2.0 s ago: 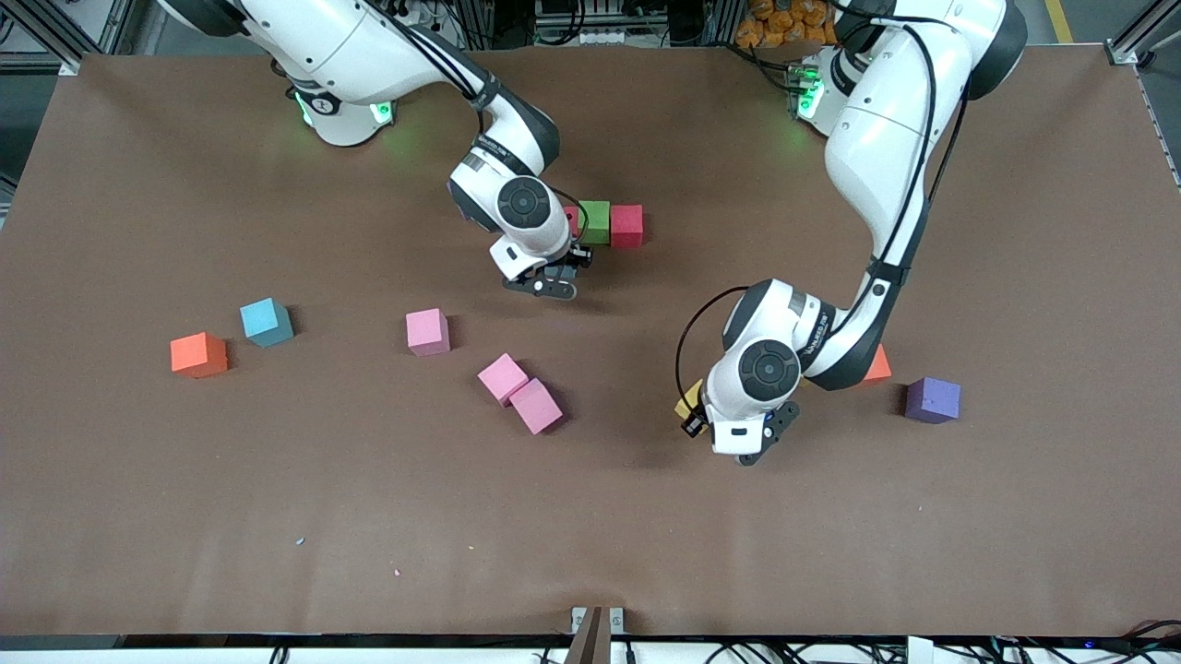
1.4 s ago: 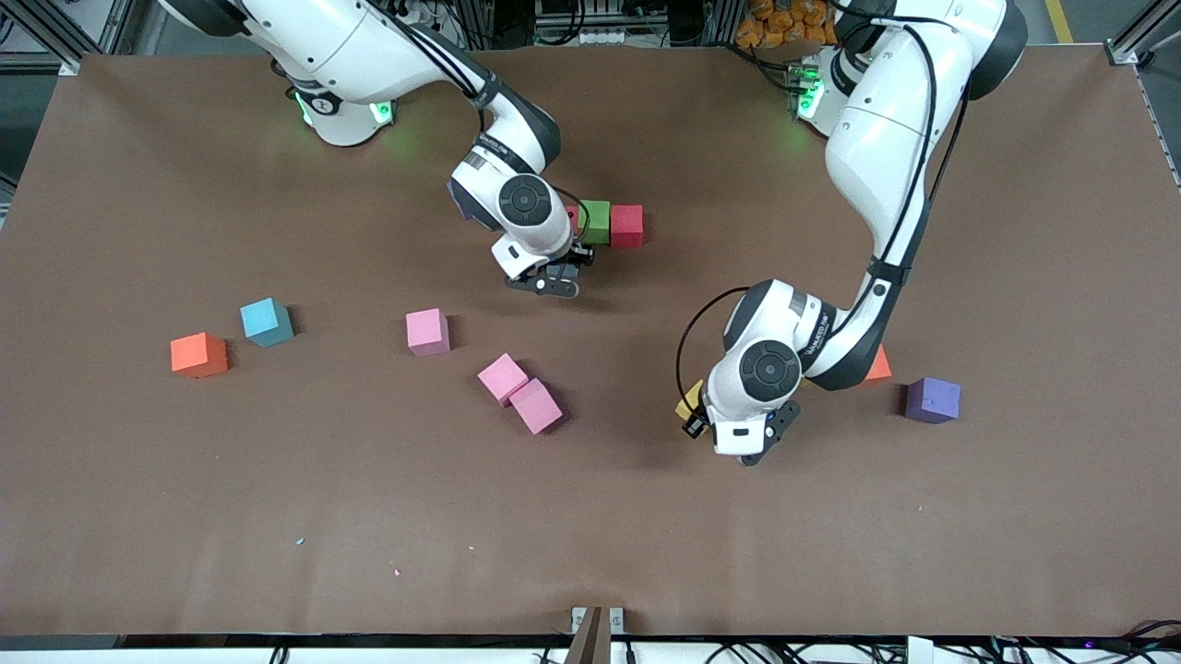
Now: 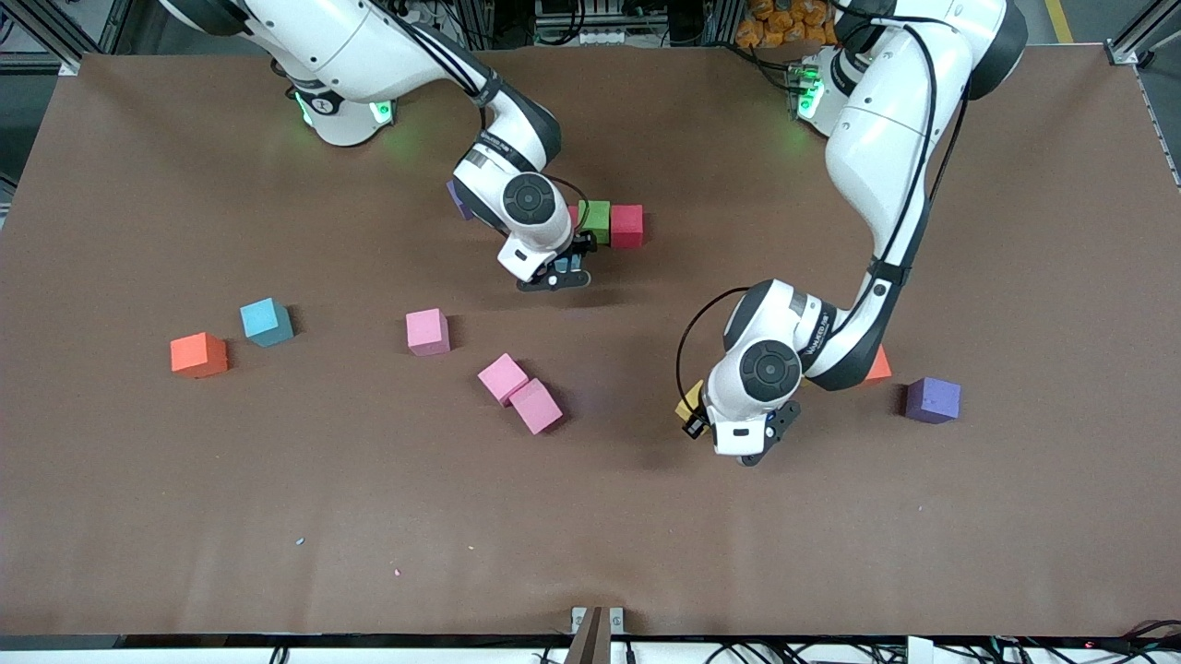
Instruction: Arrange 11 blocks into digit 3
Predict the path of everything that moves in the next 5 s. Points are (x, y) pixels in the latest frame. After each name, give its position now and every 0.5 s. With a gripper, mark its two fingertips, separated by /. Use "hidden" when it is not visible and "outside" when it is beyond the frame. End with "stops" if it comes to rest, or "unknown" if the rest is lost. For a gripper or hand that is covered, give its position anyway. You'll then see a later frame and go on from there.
robot's right gripper: (537, 258)/(580, 253) (536, 258)/(578, 252) (537, 259)/(579, 253) (540, 257)/(583, 251) (531, 253)/(577, 247) (515, 243)/(561, 232) (494, 239)/(537, 226) stops

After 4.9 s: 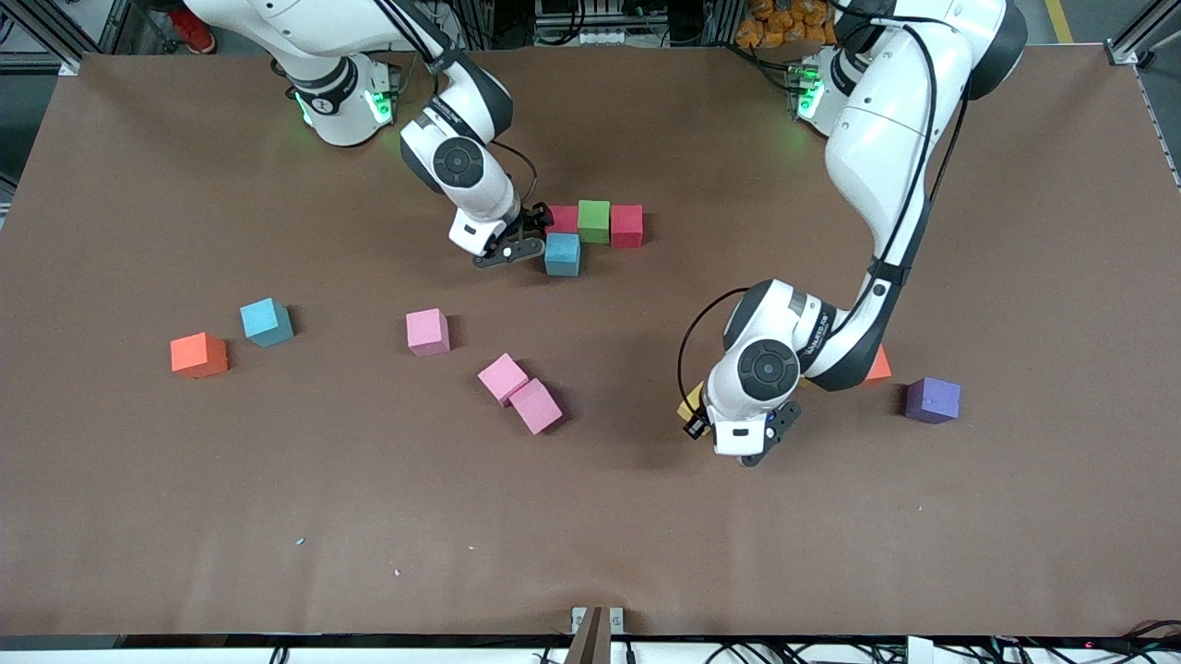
robot's right gripper: (499, 243)/(540, 232) (499, 243)/(540, 232) (500, 242)/(540, 231) (498, 245)/(539, 231) (481, 267)/(522, 248) (481, 286)/(522, 265) (467, 294)/(511, 273) (466, 318)/(512, 296) (500, 383)/(547, 355) (511, 434)/(558, 407) (516, 445)/(560, 419)

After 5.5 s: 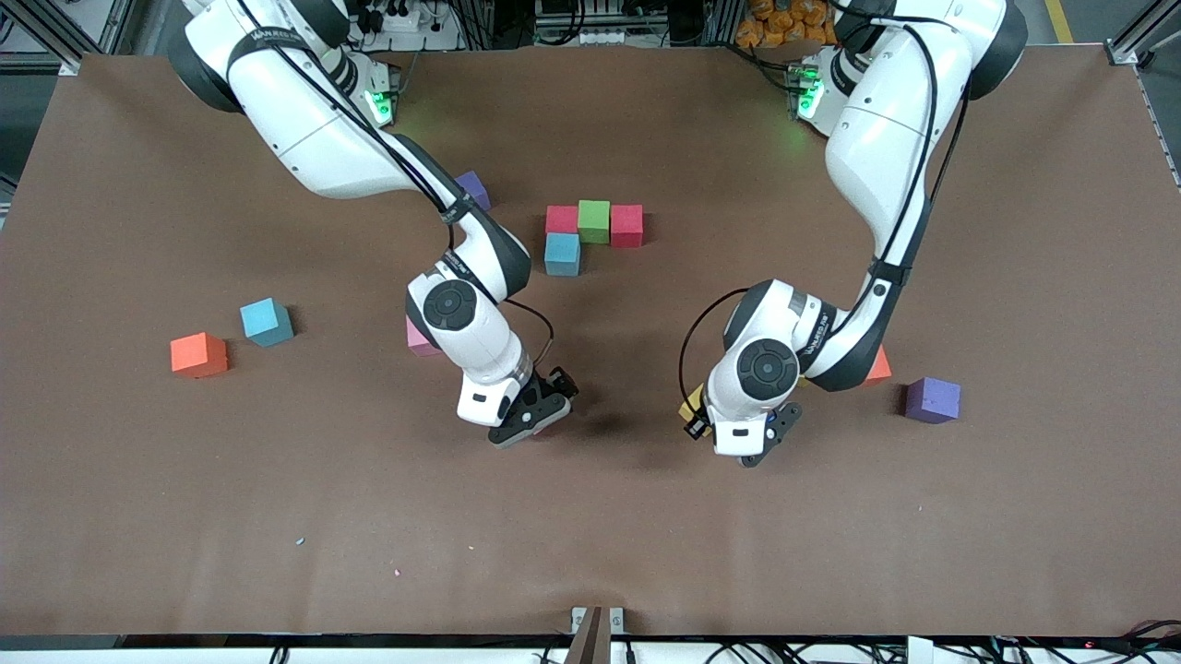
pink cube: hidden (535, 406) (541, 411) (560, 398) hidden hidden (544, 290) (543, 295) (551, 296) stops
robot's right gripper: (523, 436)/(567, 411) (520, 422)/(564, 398) (528, 422)/(556, 407) (546, 405)/(575, 393) (550, 326)/(582, 320) (548, 293)/(577, 287) (530, 302)/(559, 298) (532, 307)/(561, 305) (539, 311)/(567, 309) stops

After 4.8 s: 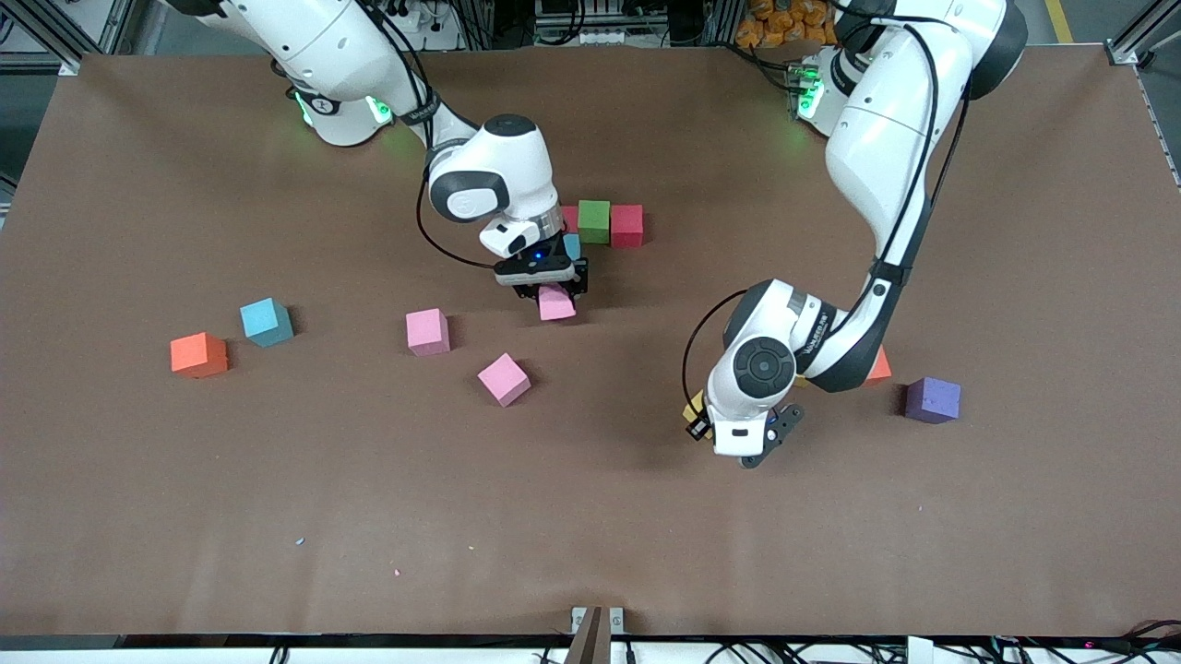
yellow cube: (705, 413) (705, 413) (707, 416) (712, 407) (717, 398) (718, 398) (718, 398) (718, 397) (718, 395) (718, 394) (709, 388)
robot's left gripper: (702, 424)/(721, 405) (702, 424)/(721, 405) (704, 426)/(723, 406) (706, 422)/(725, 399) (715, 409)/(735, 384) stops

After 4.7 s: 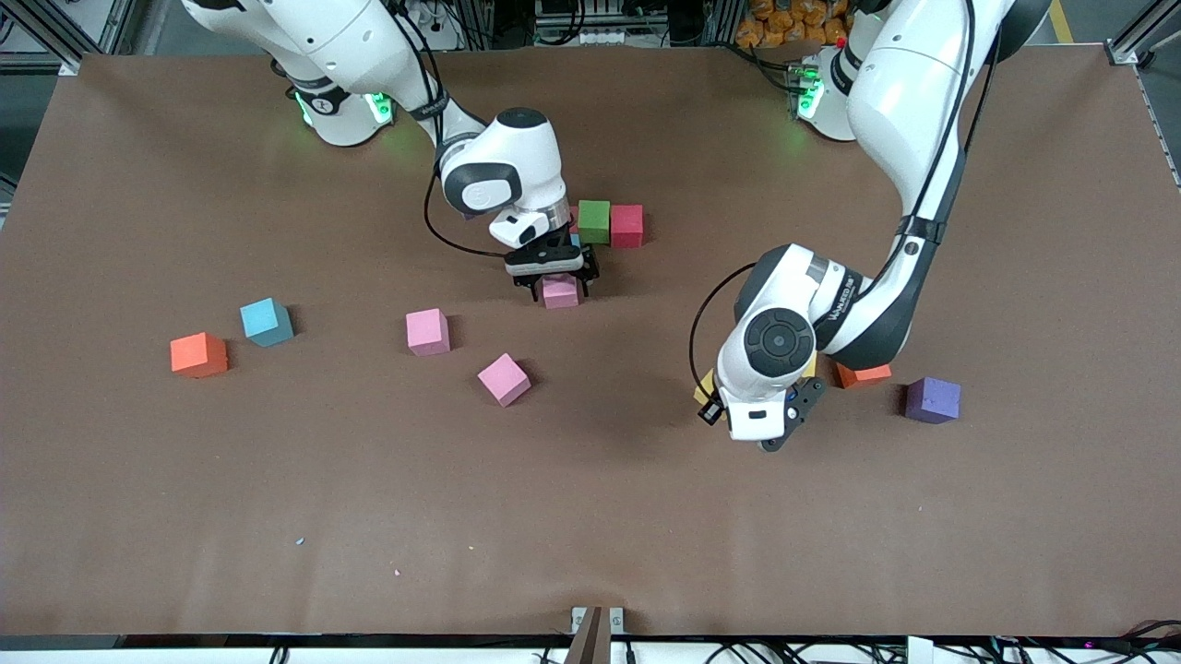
yellow cube: (718, 393) (704, 385) (691, 377) (666, 357) (639, 331) (632, 316) (625, 305) (616, 296) (607, 291) stops
robot's left gripper: (715, 406)/(733, 383) (714, 406)/(732, 382) (705, 403)/(720, 376) (662, 369)/(669, 341) (642, 342)/(642, 315) (637, 328)/(635, 301) (631, 318)/(629, 292) (621, 306)/(619, 281) (612, 305)/(611, 279) stops
robot's right gripper: (539, 300)/(585, 296) (539, 307)/(586, 302) (530, 319)/(578, 312) (519, 327)/(568, 320) (535, 302)/(584, 299) (543, 263)/(593, 261) (516, 267)/(568, 259) (443, 322)/(494, 305) (397, 340)/(447, 324) stops

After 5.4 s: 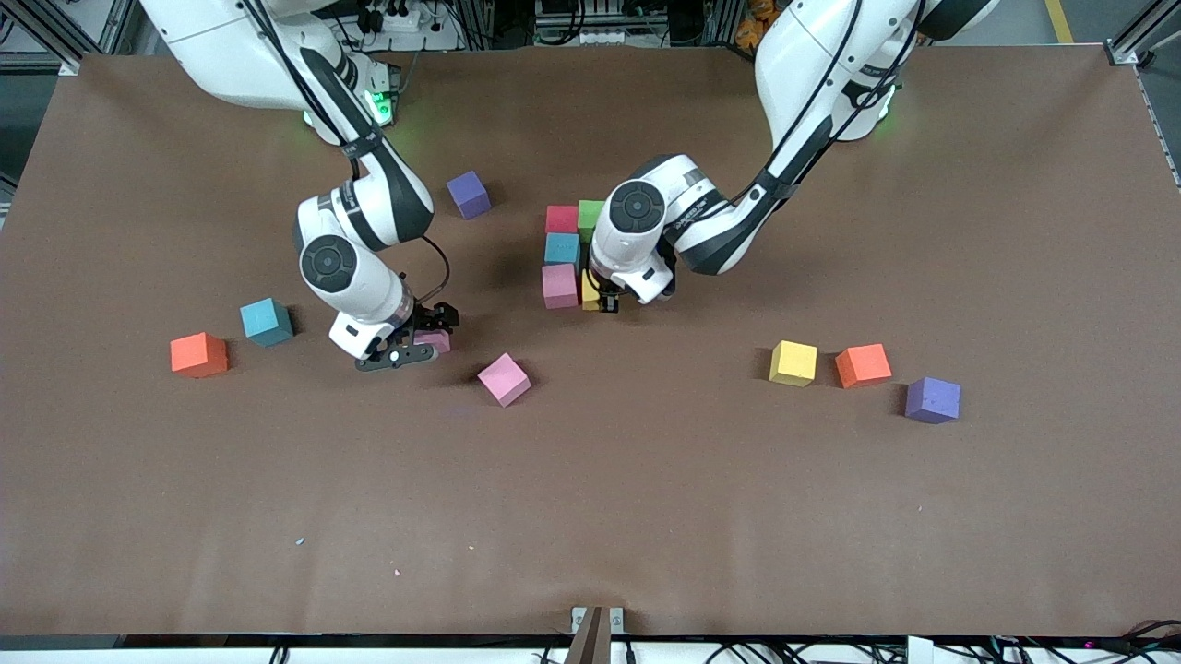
pink cube: (428, 332) (428, 332) (428, 335) (432, 338) (450, 341) (492, 323) (521, 315) (546, 314) (553, 319) (554, 332) (555, 332)
robot's right gripper: (400, 339)/(446, 330) (404, 341)/(442, 334) (410, 341)/(436, 336) (412, 344)/(438, 340) (434, 346)/(462, 343) (475, 326)/(501, 327) (505, 317)/(530, 319) (529, 315)/(554, 317) (538, 321)/(563, 323) (538, 336)/(563, 337) (540, 336)/(566, 336)

